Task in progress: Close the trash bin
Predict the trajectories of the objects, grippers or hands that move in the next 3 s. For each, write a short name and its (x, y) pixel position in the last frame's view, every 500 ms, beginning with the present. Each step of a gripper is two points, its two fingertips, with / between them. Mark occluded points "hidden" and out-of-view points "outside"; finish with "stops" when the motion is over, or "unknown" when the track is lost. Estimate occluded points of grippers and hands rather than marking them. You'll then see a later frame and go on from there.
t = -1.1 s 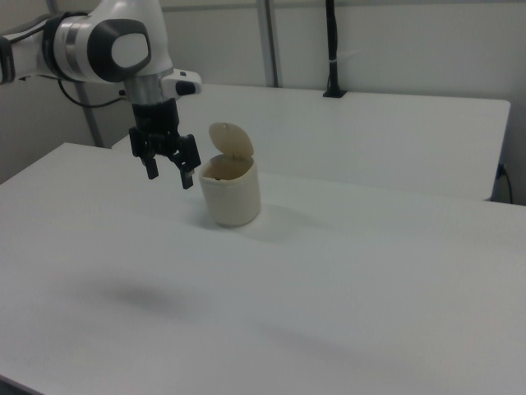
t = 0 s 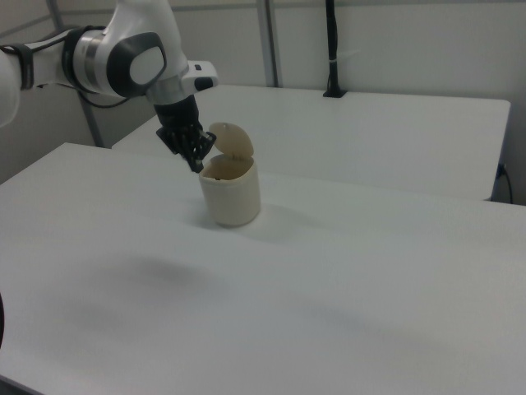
cream trash bin lid: (232, 141) (232, 141) (230, 148) (229, 156) (227, 164) stops
gripper: (201, 171)/(196, 170) (229, 130)/(229, 130) (233, 103)/(232, 103) (229, 128)/(229, 128) (223, 161)/(223, 161) (223, 171)/(223, 171) (218, 169)/(210, 166)

